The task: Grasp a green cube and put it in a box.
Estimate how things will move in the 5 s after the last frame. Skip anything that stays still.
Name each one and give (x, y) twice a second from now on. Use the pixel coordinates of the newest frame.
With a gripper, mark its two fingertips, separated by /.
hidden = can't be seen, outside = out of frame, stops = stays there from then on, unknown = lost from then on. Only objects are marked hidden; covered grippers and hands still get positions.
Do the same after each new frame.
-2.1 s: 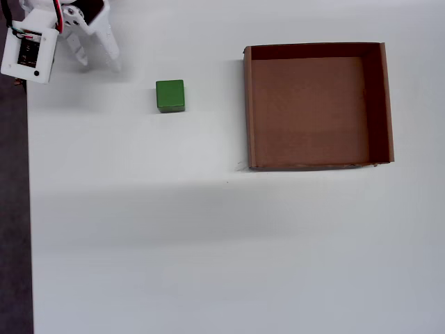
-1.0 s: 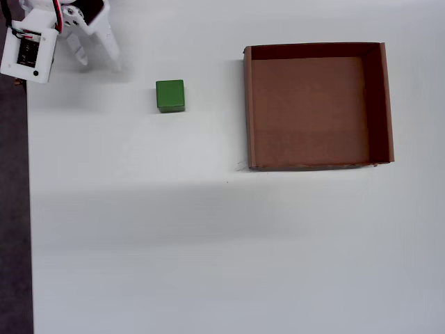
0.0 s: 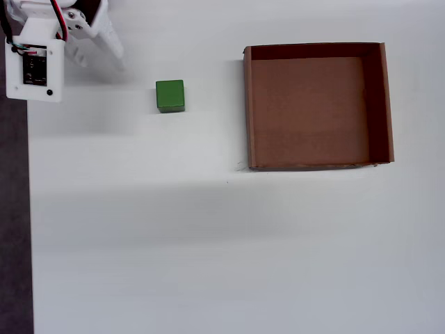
gripper: (77, 72)/(92, 78) (88, 99)/(103, 105) (109, 106)/(124, 112) (128, 111)/(143, 119) (134, 104)/(149, 112) (140, 104)/(154, 111) (143, 100)/(157, 107) (145, 100)/(160, 108) (139, 85)/(155, 93) (140, 84)/(155, 92) (140, 85)/(150, 89)

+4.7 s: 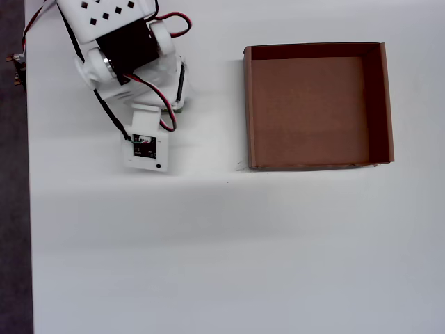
green cube: (170, 97) (169, 98) (168, 99) (168, 99) (167, 99) (165, 99) (165, 93) (167, 90) (195, 98) (243, 89) (276, 83)
gripper: (140, 85)/(153, 91) (140, 85)/(150, 89) (139, 81)/(149, 86) (140, 82)/(152, 88) (137, 84)/(150, 91) (138, 85)/(145, 89) (136, 76)/(144, 80) (141, 79)/(149, 82) (170, 94)/(179, 97) (217, 93)/(226, 94) (256, 86)/(265, 86)

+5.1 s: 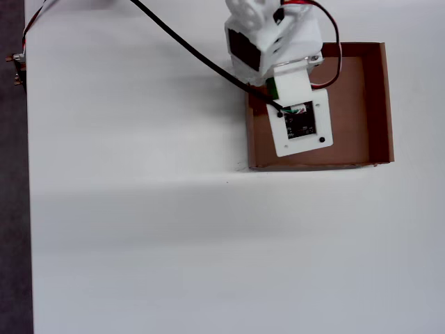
gripper: (259, 83)/(268, 84) (254, 80)/(262, 81) (255, 83)/(263, 84) (254, 82)/(267, 83) (244, 87)/(257, 89) (165, 91)/(179, 96) (85, 87)/(96, 94) (71, 78)/(82, 83) (68, 77)/(79, 82) (70, 64)/(81, 70) (72, 56)/(83, 62)

